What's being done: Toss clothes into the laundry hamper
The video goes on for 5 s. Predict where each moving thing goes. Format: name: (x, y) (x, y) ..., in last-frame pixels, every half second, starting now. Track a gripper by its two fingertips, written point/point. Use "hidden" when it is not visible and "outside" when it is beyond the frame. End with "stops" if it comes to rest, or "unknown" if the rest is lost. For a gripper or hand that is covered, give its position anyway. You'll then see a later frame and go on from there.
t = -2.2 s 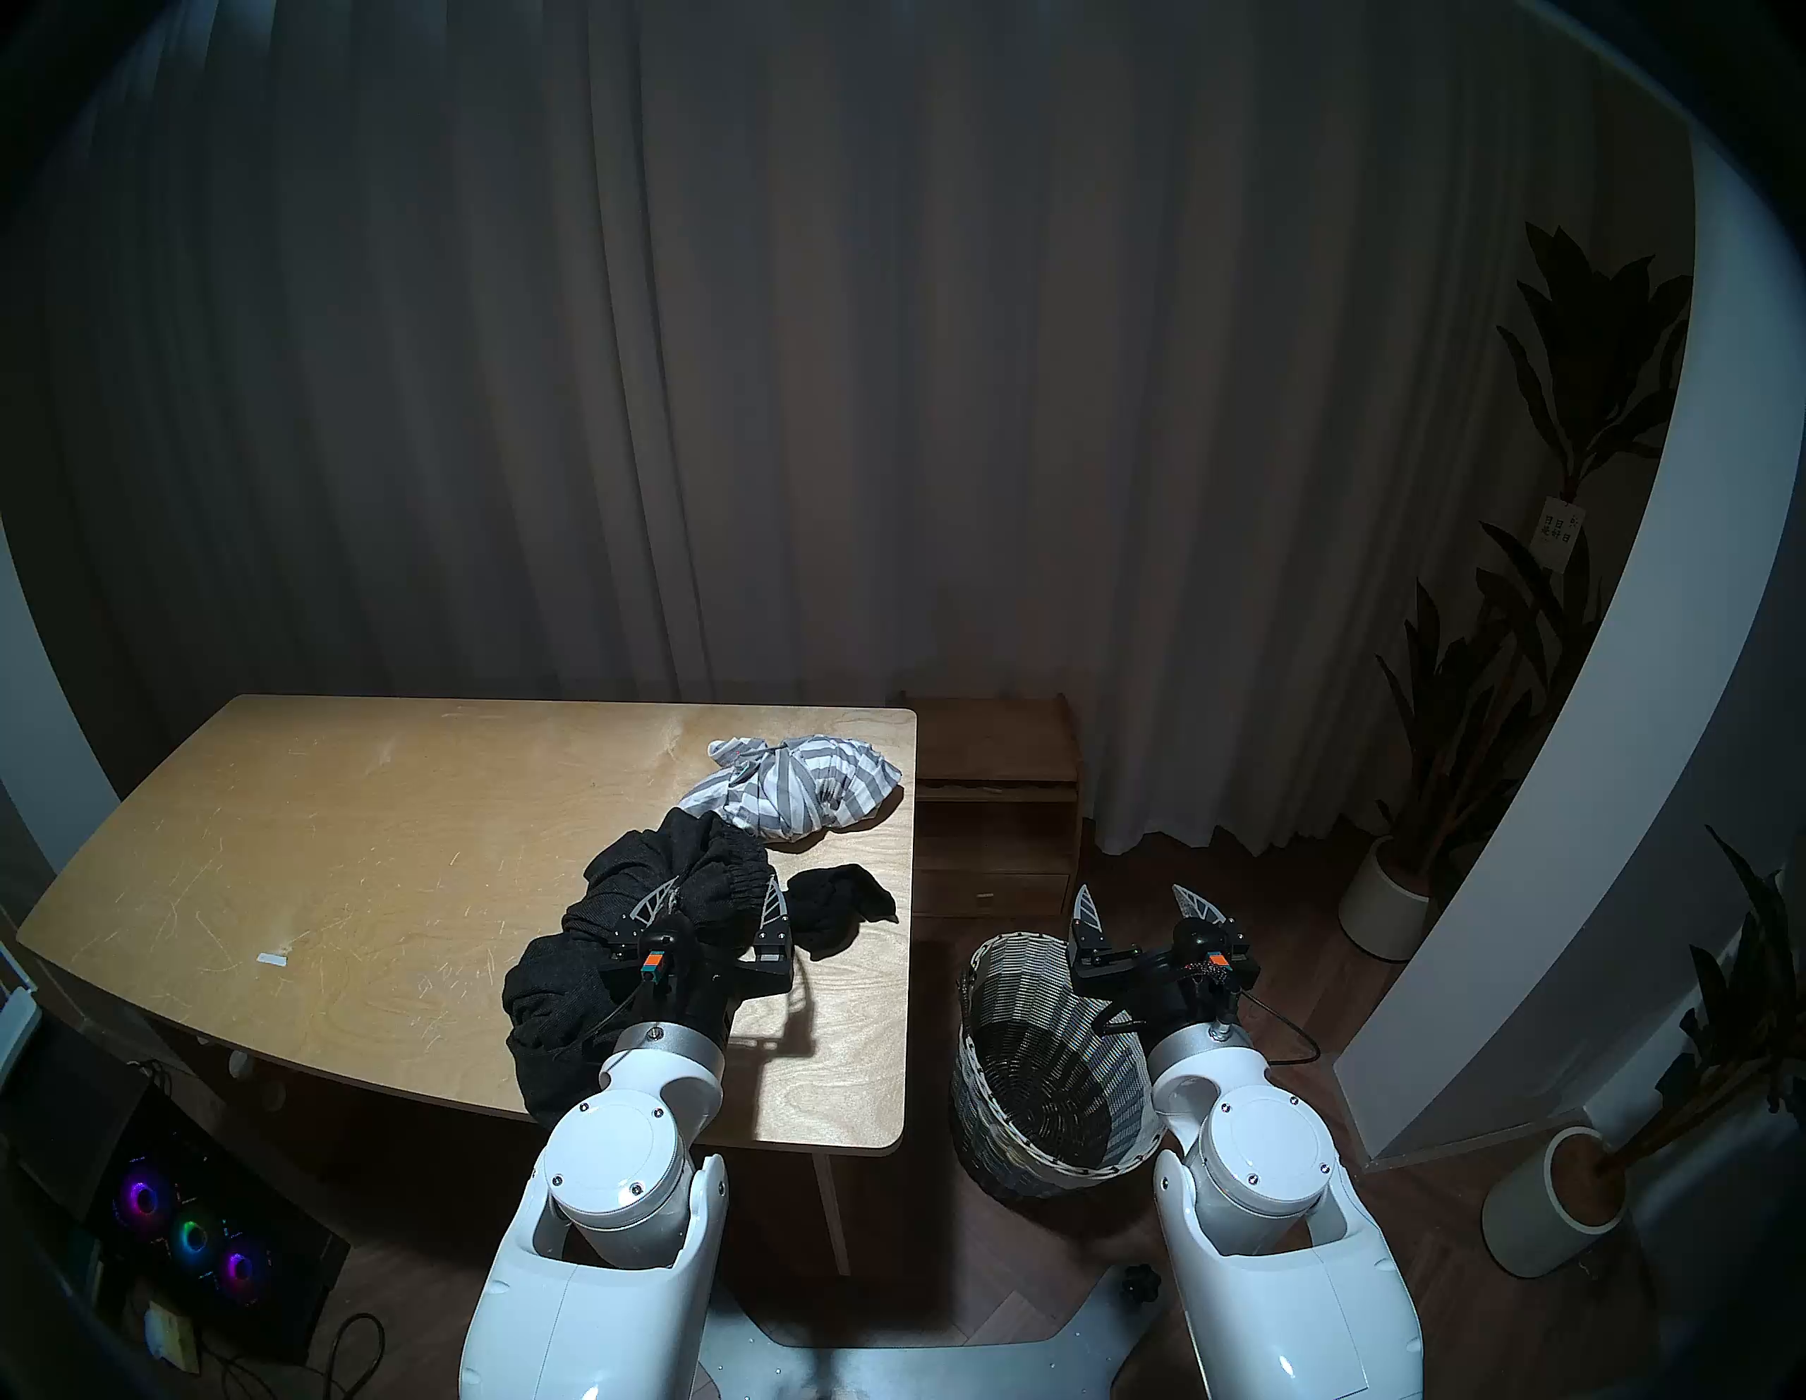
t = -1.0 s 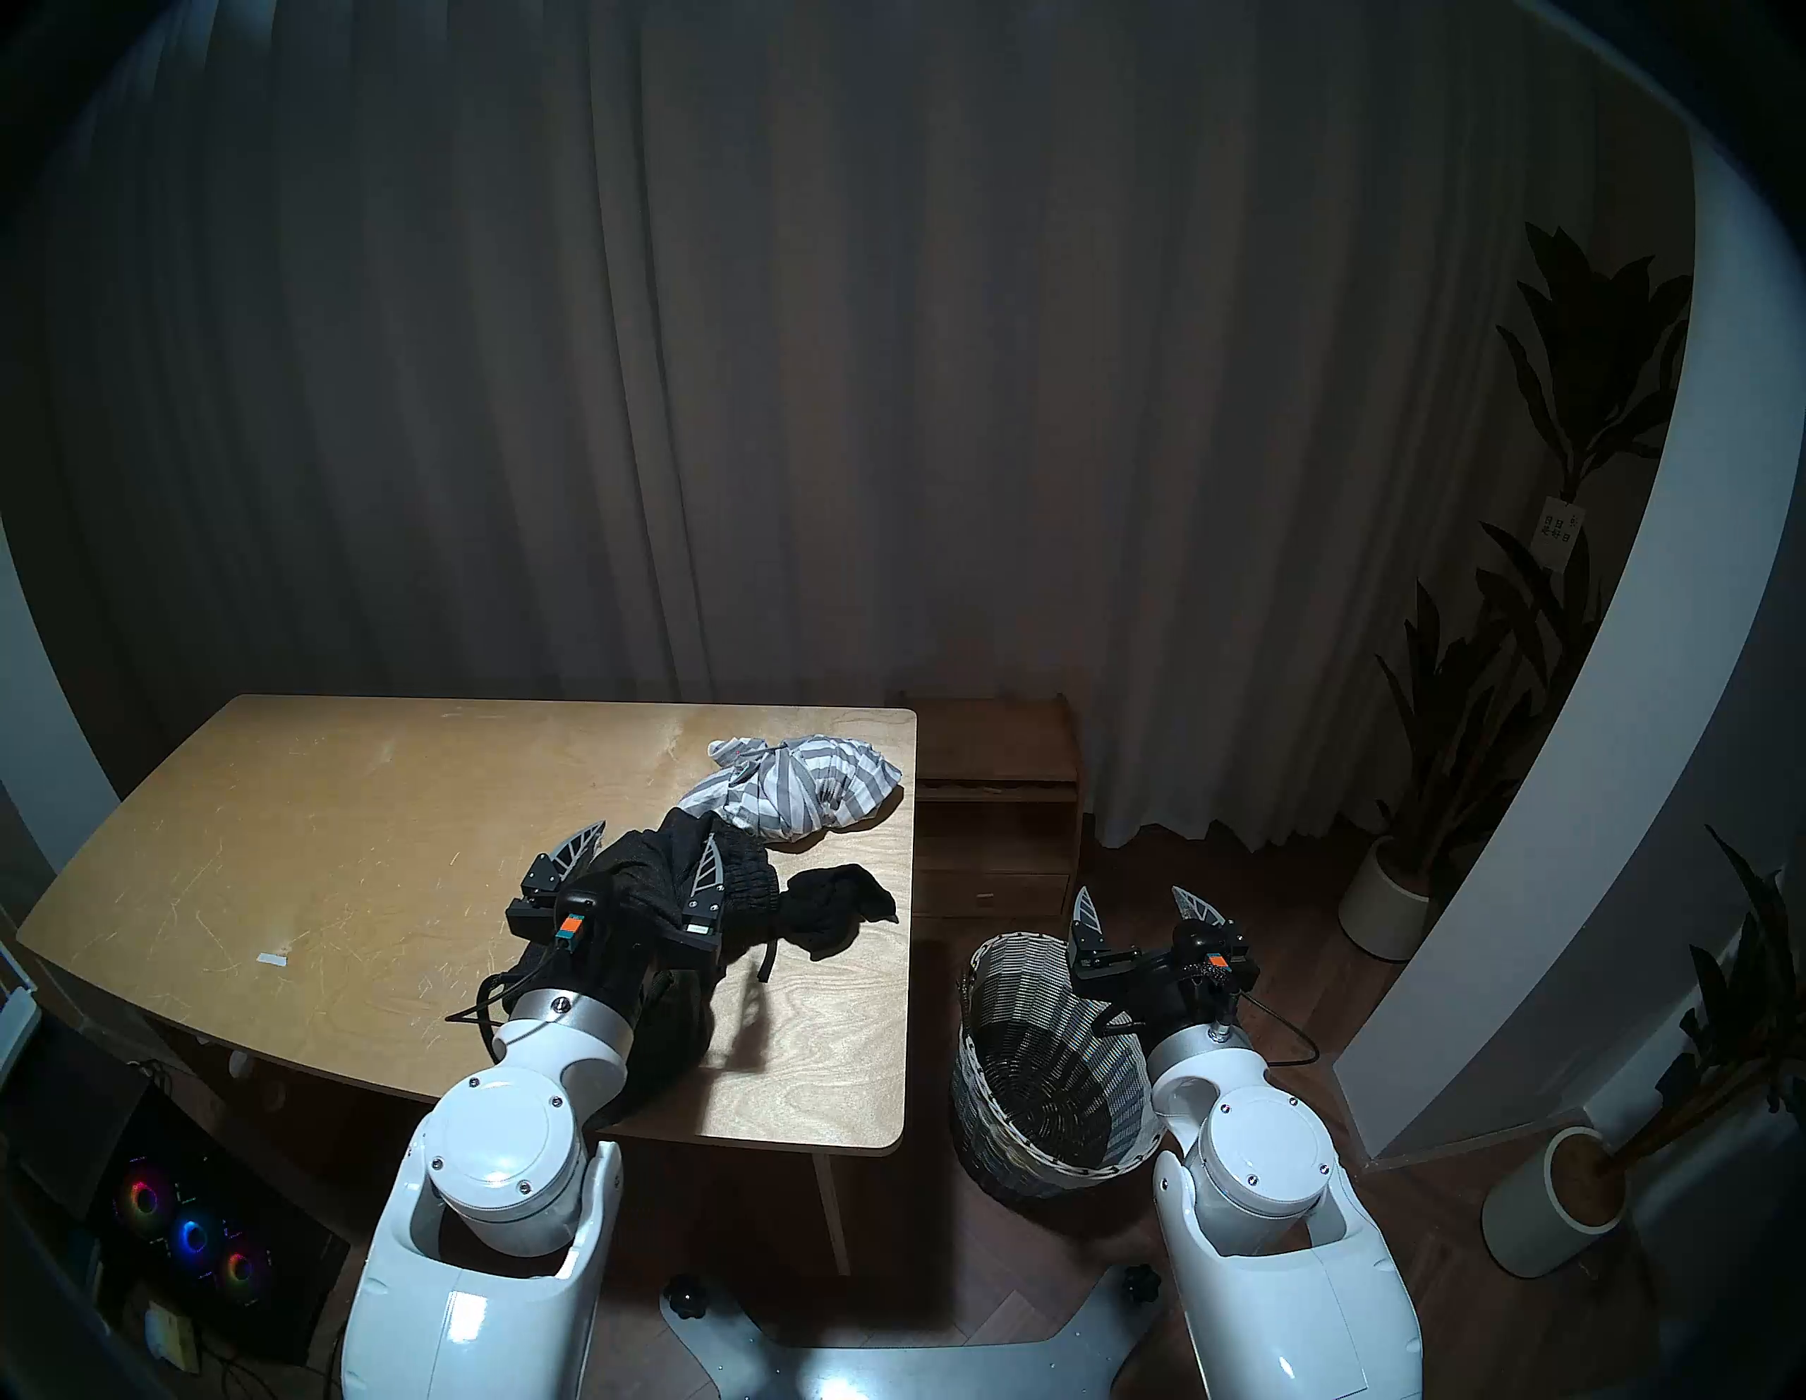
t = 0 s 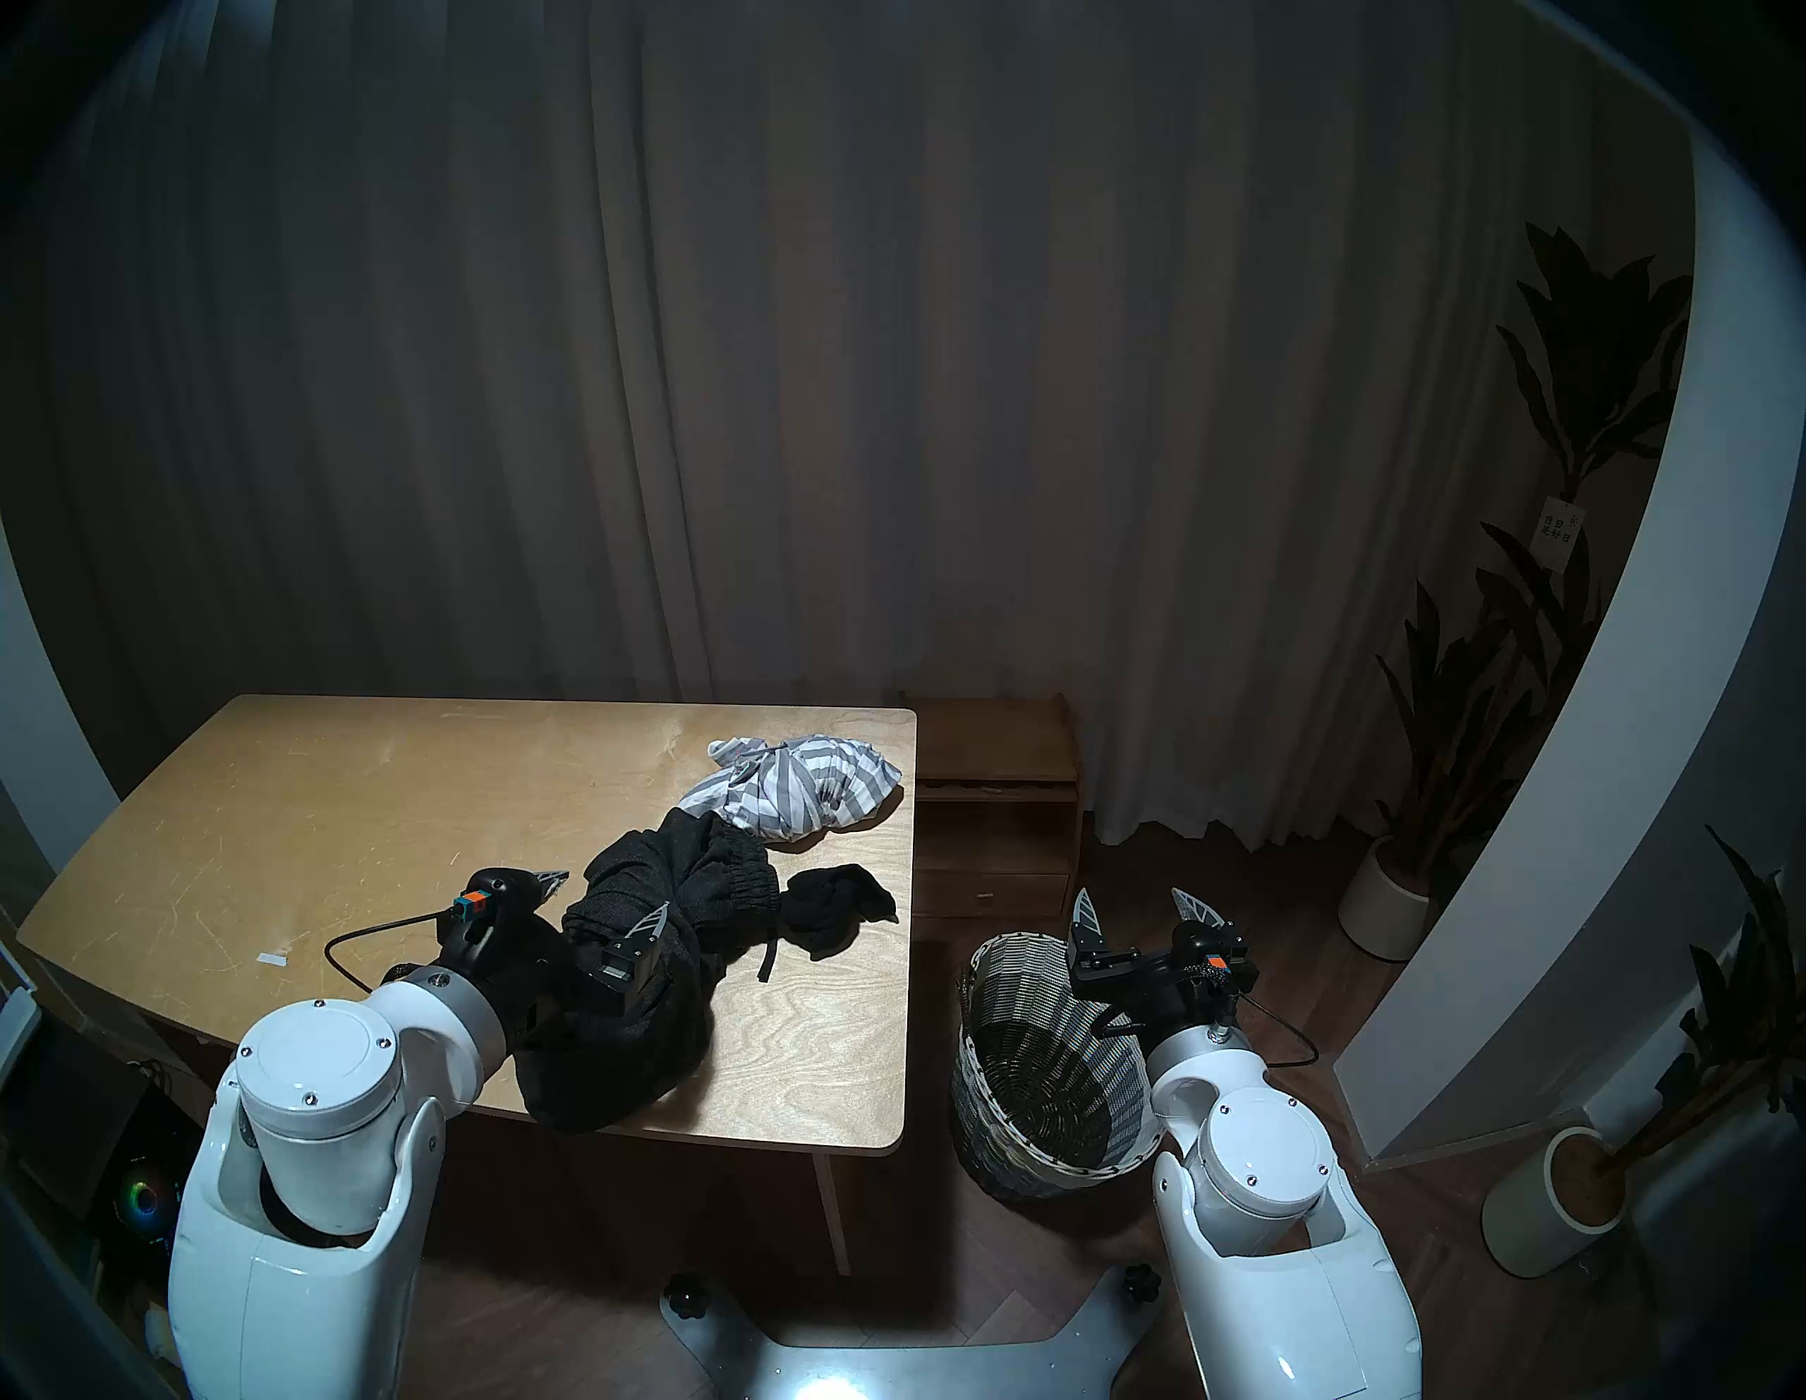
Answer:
small black sock: (835, 906) (835, 906) (835, 906) (835, 906) (835, 906) (835, 886) (864, 852) (998, 799) (1112, 848) (1103, 947) (1045, 1029)
robot's left gripper: (572, 880)/(659, 911) (546, 818)/(632, 831) (532, 798)/(619, 803) (529, 793)/(616, 795) stops
robot's right gripper: (1166, 891)/(1084, 892) (1099, 876)/(1017, 888) (917, 867)/(839, 905) (853, 881)/(783, 933) (864, 832)/(804, 898) (864, 869)/(811, 926) (837, 873)/(834, 876) (993, 791)/(991, 793) (1136, 882)/(1134, 883) (1147, 913)/(1145, 913) (1145, 908)/(1083, 923)

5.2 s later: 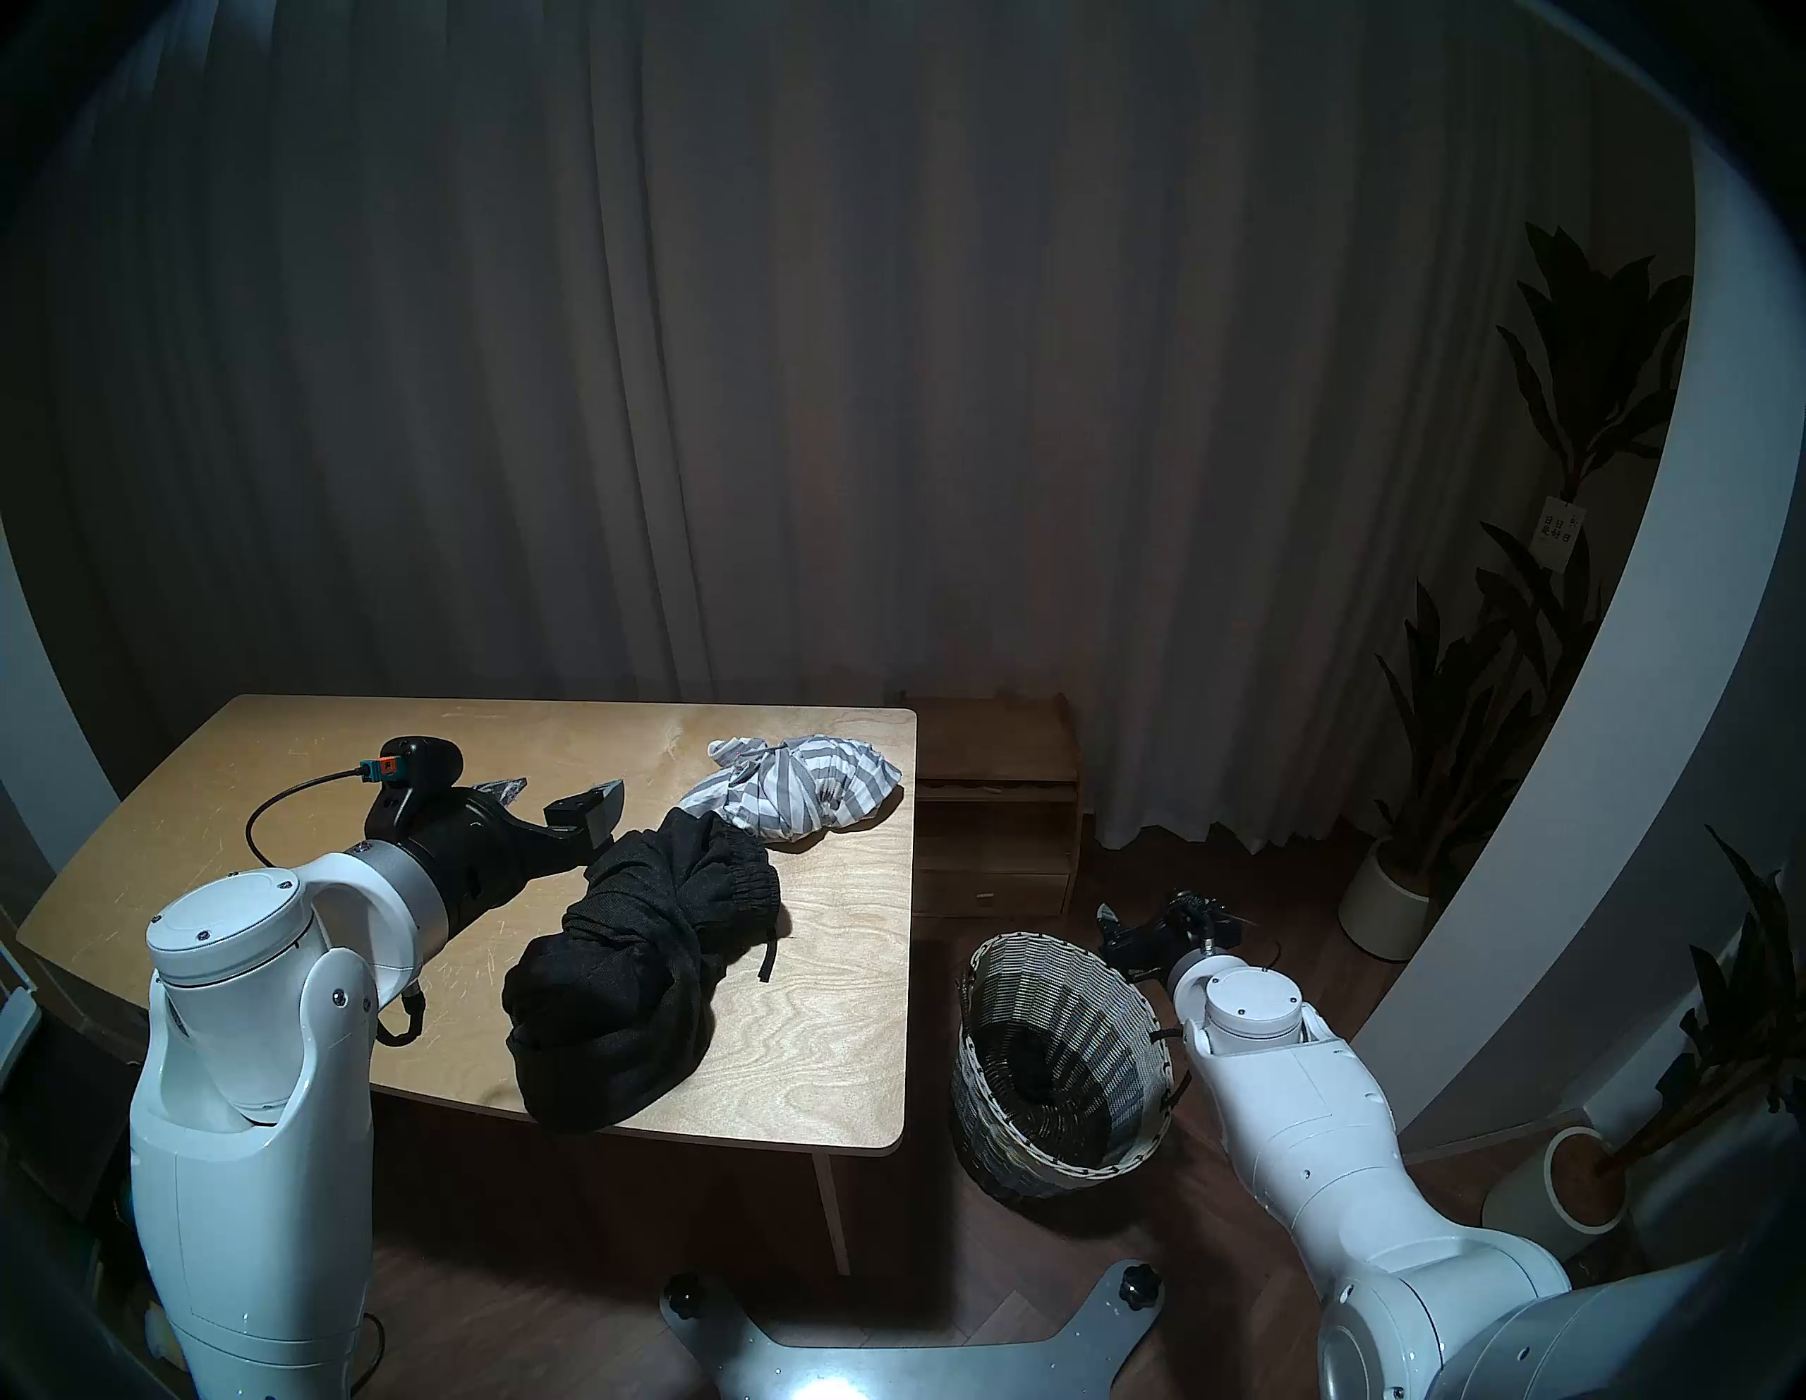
grey and white striped garment: (796, 787) (796, 787) (796, 787) (796, 787) (796, 787) (796, 787) (796, 787) (809, 779) (825, 769) (841, 758) (995, 682)
robot's left gripper: (530, 784)/(617, 786) (555, 780)/(642, 801) (593, 731)/(672, 777) (658, 732)/(725, 790) (701, 734)/(759, 795) (734, 739)/(786, 799) (751, 749)/(799, 807) (766, 751)/(809, 808) (767, 760)/(805, 818) (812, 779)/(813, 781) (962, 664)/(963, 666)
robot's right gripper: (1169, 893)/(1106, 904) (1209, 850)/(1143, 854) (1189, 899)/(1123, 903) (1181, 943)/(1116, 947) (1173, 979)/(1108, 983) (1177, 1009)/(1112, 1012) (1203, 1036)/(1138, 1038) (1225, 1046)/(1159, 1045) (1231, 1035)/(1165, 1032) (1229, 1018)/(1162, 1013) (1202, 1012)/(1135, 1008)

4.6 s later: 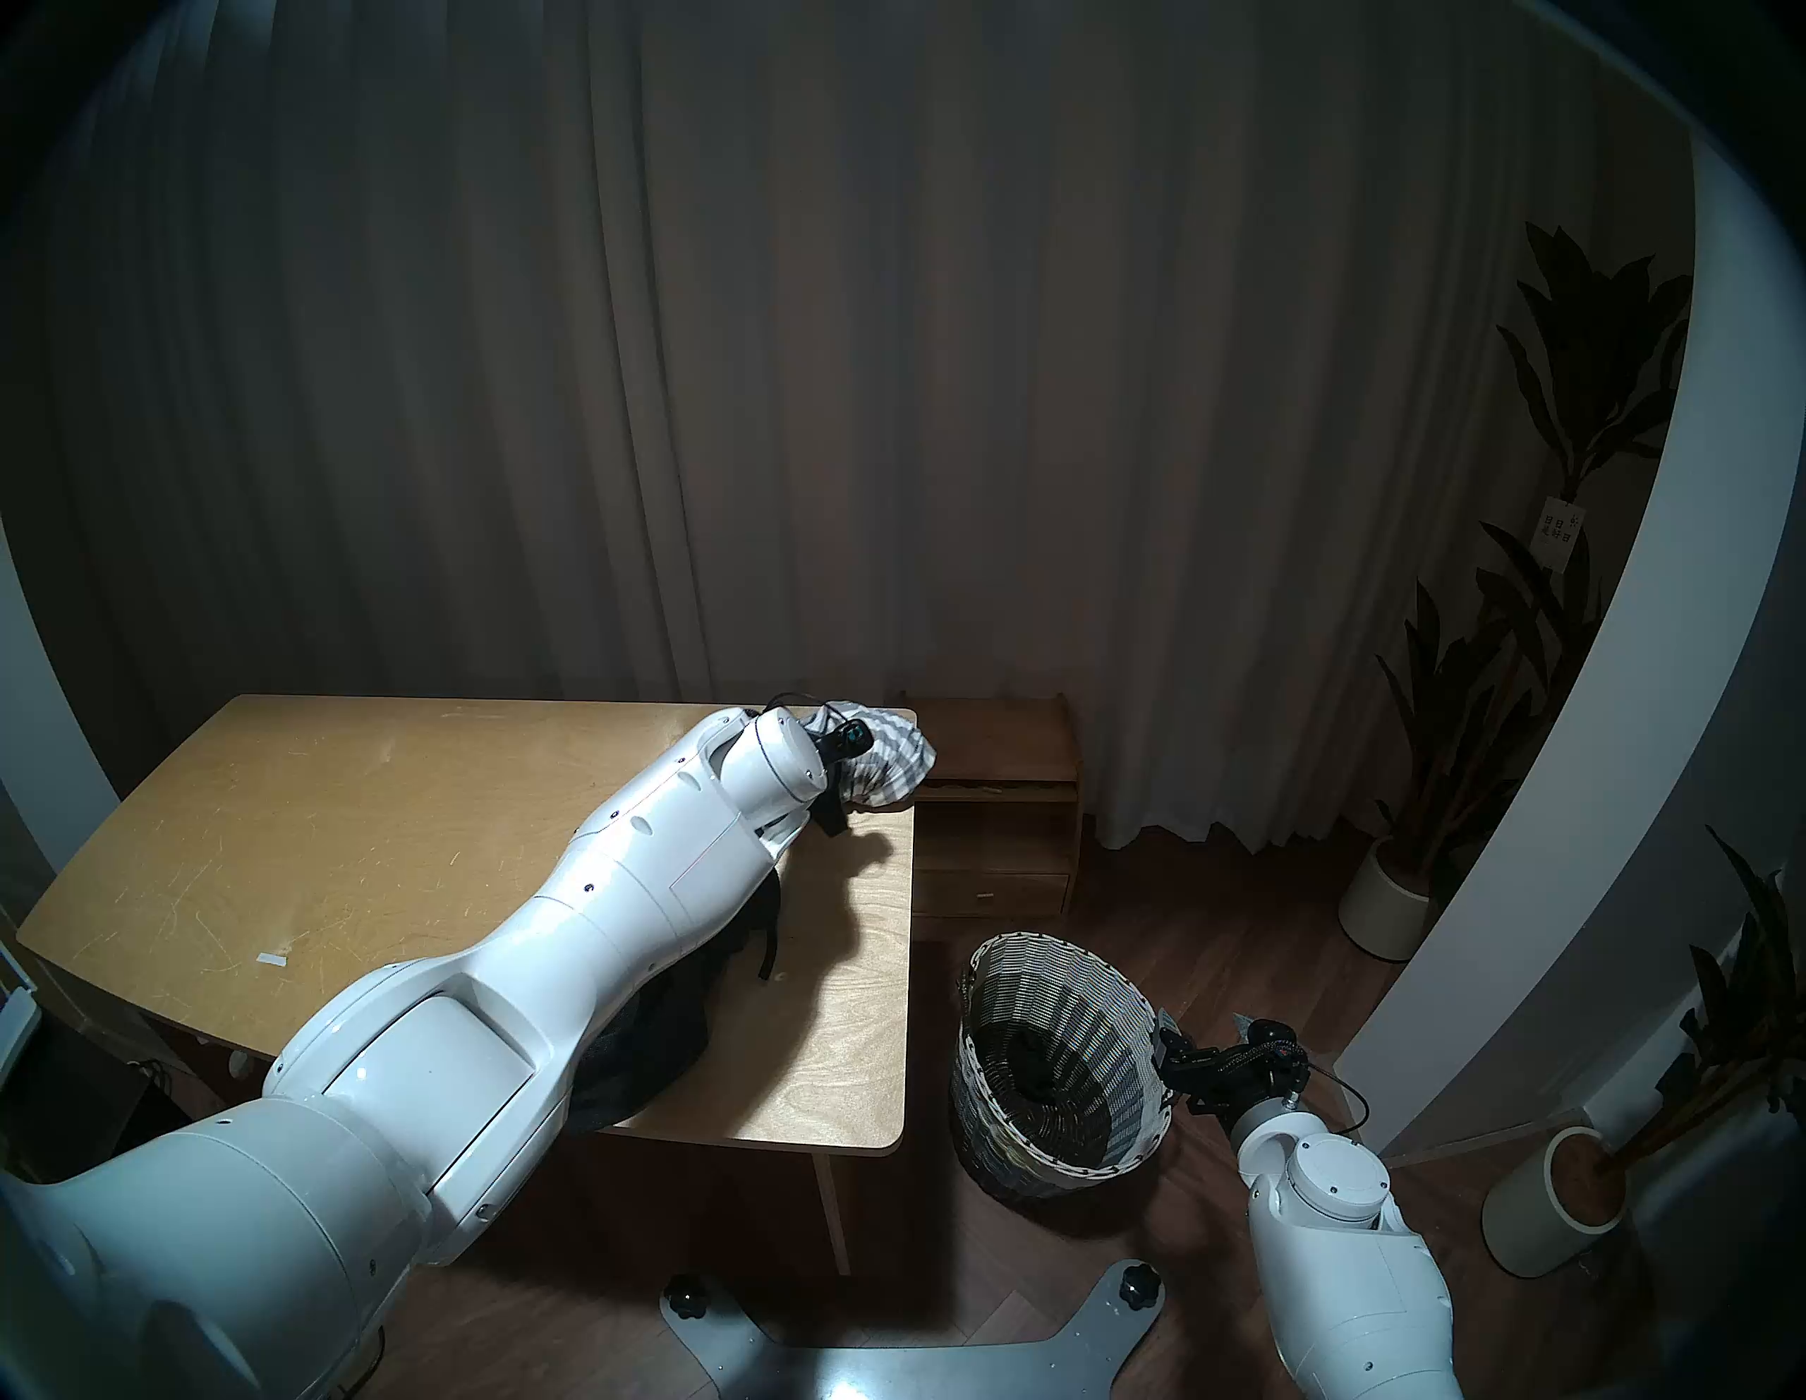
grey and white striped garment: (844, 756) (1033, 663) (1233, 689) (1179, 771) (1143, 863) (1106, 955) (1055, 1084) (1038, 1098) stops
robot's left gripper: (831, 763)/(833, 765) (1004, 643)/(1005, 645) (1194, 643)/(1196, 645) (1158, 739)/(1160, 741) (1134, 774)/(1136, 775) (1125, 773)/(1127, 774) (1124, 771)/(1170, 804) (1107, 679)/(1162, 712) (952, 493)/(1018, 518) (773, 480)/(841, 497) (629, 516)/(698, 530)
robot's right gripper: (1227, 1015)/(1160, 1010) (1196, 1013)/(1129, 1009) (1233, 1040)/(1162, 1032) (1288, 1108)/(1214, 1094) (1306, 1128)/(1230, 1111) (1303, 1122)/(1228, 1105) (1293, 1111)/(1218, 1096) (1282, 1079)/(1206, 1067) (1233, 892)/(1155, 886) (1115, 769)/(1036, 772) (991, 715)/(908, 734)

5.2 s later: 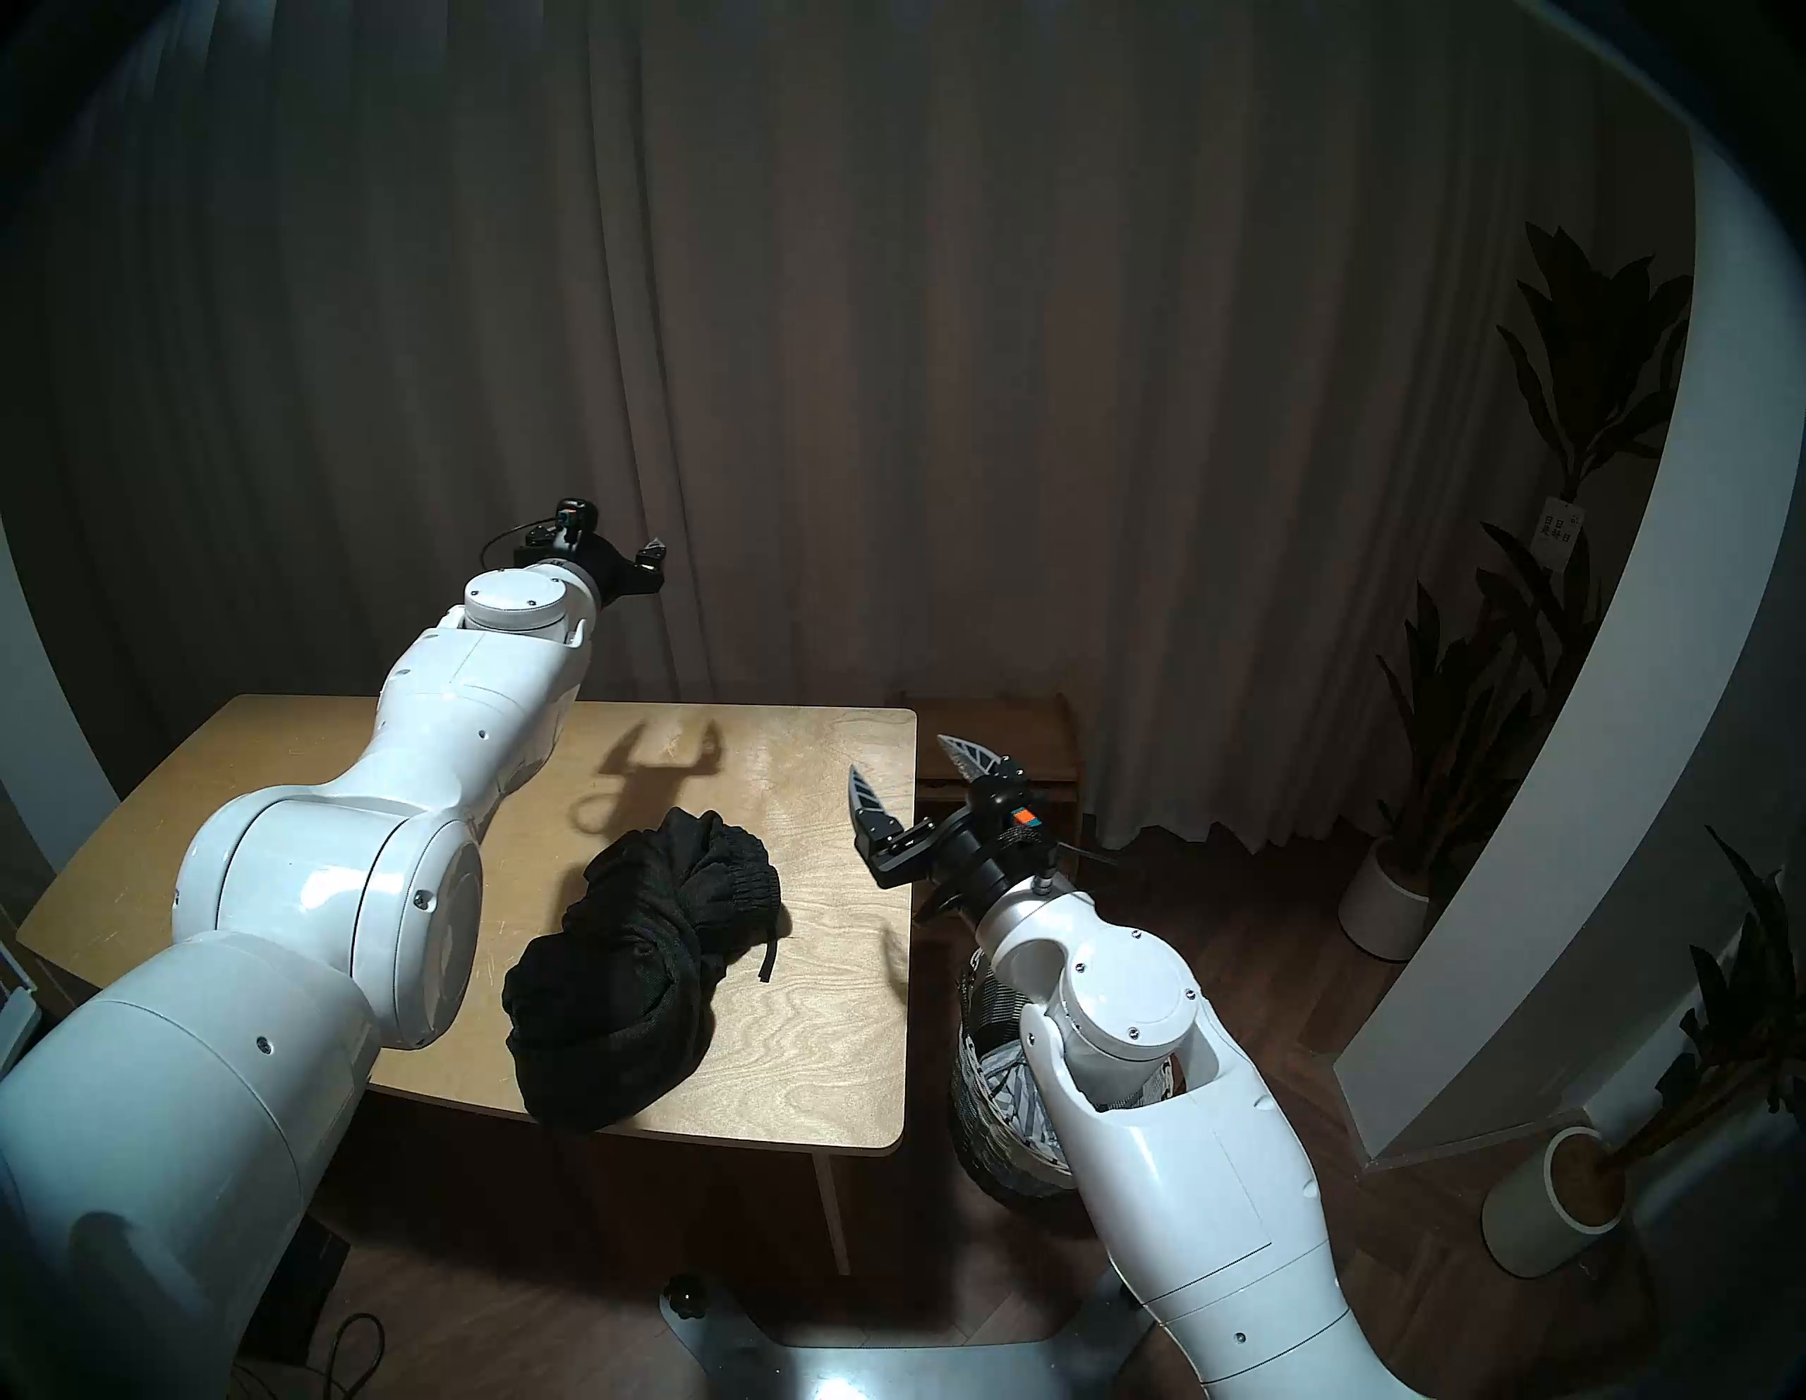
robot's left gripper: (586, 525)/(655, 538) (519, 533)/(590, 545) (487, 523)/(560, 537) (479, 514)/(552, 531) (479, 511)/(552, 530) (484, 526)/(556, 548) (498, 585)/(566, 611) (483, 593)/(551, 625) (460, 587)/(529, 629) (444, 588)/(514, 637) (420, 594)/(493, 648)
robot's right gripper: (939, 737)/(858, 765) (833, 819)/(759, 866) (752, 826)/(683, 888) (727, 808)/(659, 868) (746, 762)/(673, 809) (710, 811)/(636, 860) (661, 868)/(586, 928) (638, 887)/(562, 953) (680, 868)/(604, 923) (682, 914)/(610, 967) (681, 930)/(612, 982)

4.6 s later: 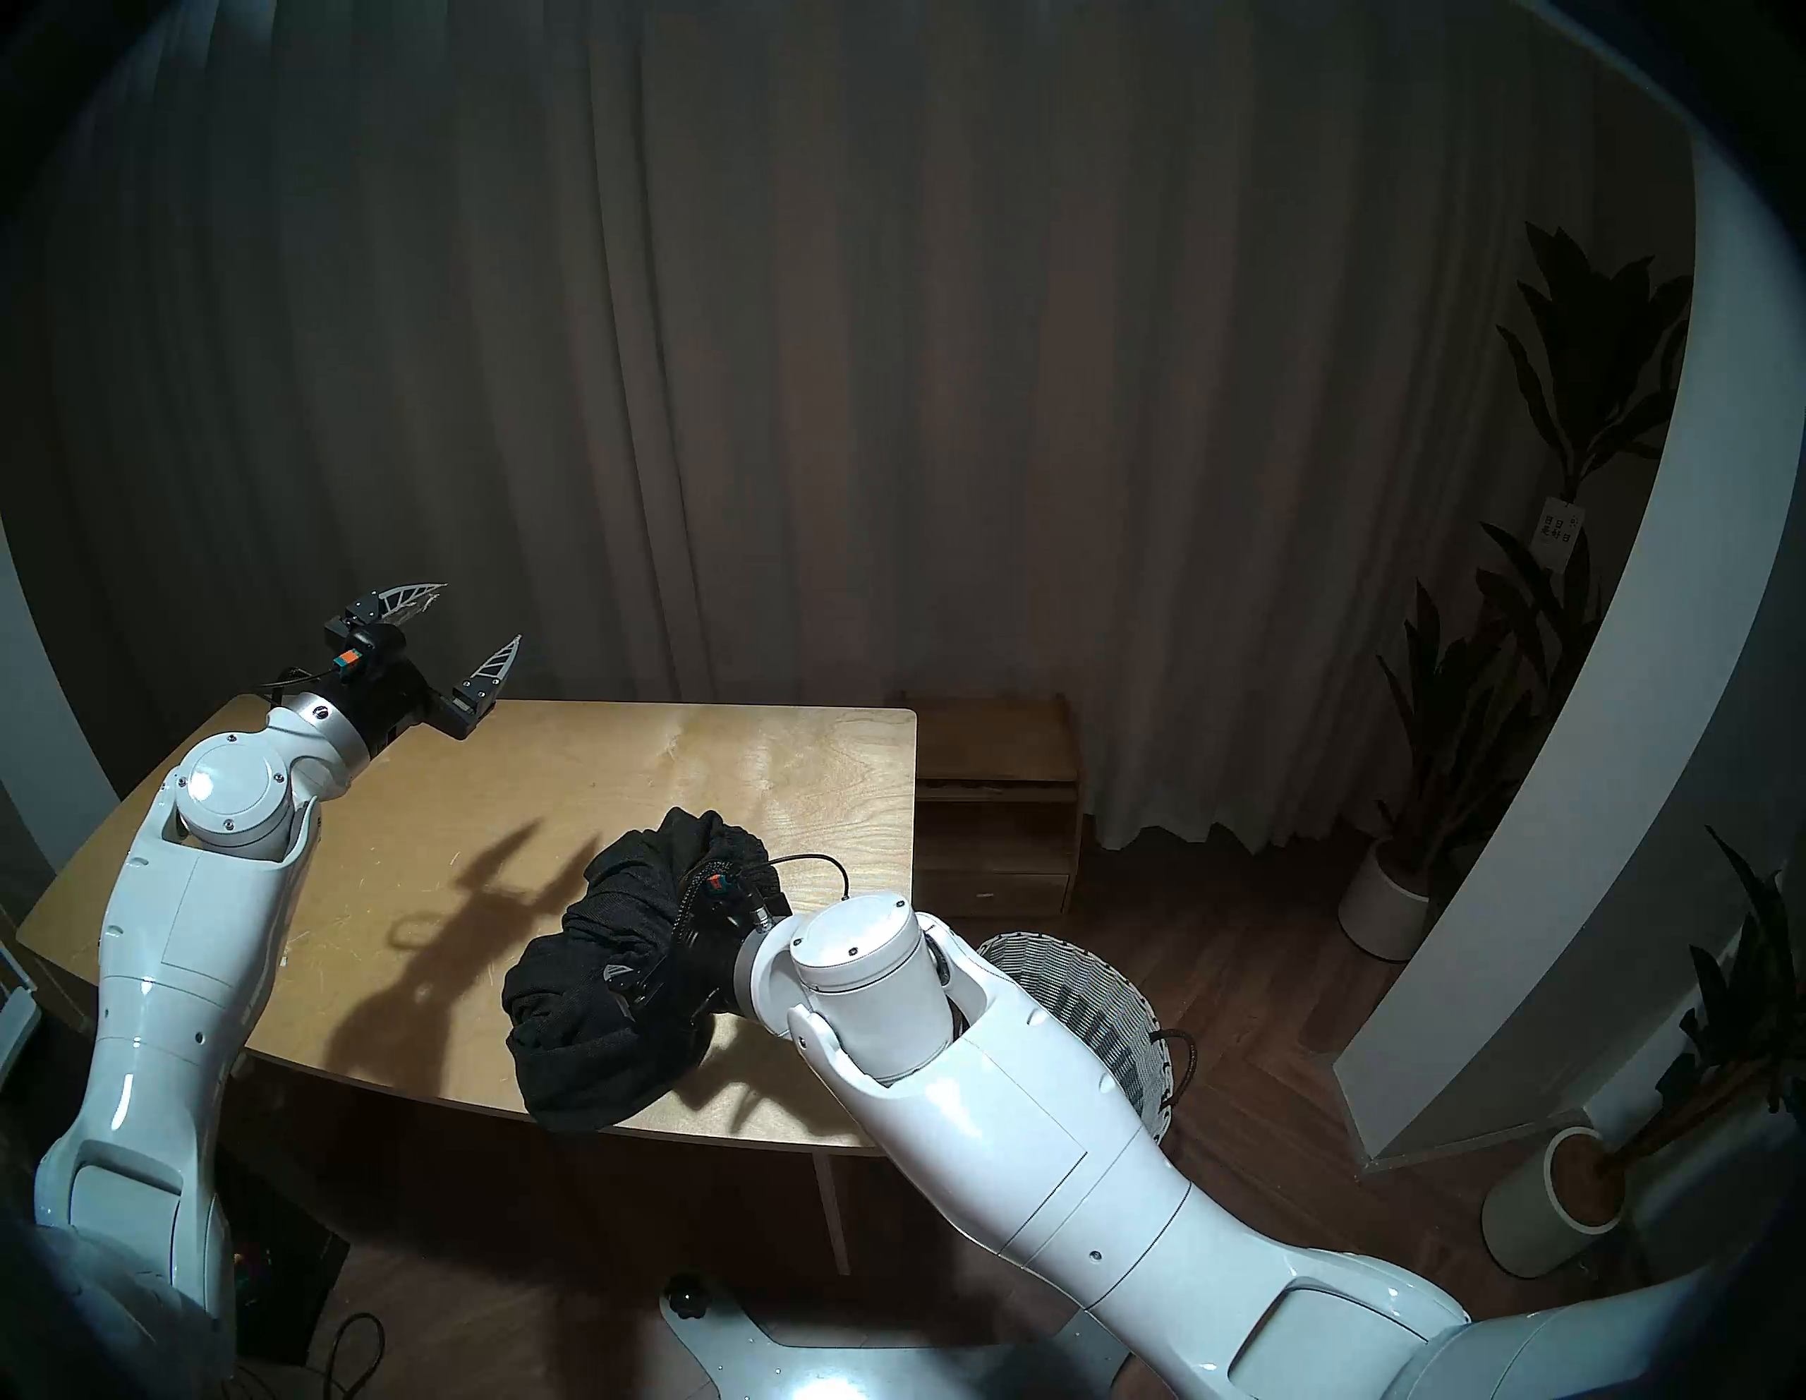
large black garment: (638, 968) (633, 966) (674, 907) (811, 798) (987, 730) (1062, 760) (1077, 827) (1086, 900) (1082, 943) (1078, 969) (1064, 1014)
robot's left gripper: (440, 589)/(510, 639) (412, 596)/(486, 650) (367, 609)/(447, 662) (389, 677)/(469, 726) (424, 718)/(506, 765) (444, 748)/(530, 790) (455, 775)/(543, 815) (435, 795)/(523, 830) stops
robot's right gripper: (681, 919)/(609, 972) (680, 931)/(612, 983) (669, 906)/(664, 909) (836, 714)/(831, 716) (1036, 604)/(1030, 603) (1130, 609)/(1125, 607) (1152, 659)/(1147, 656) (1131, 782)/(1126, 780) (1129, 814)/(1124, 812) (1122, 866)/(1118, 863) (1114, 883)/(1110, 880)

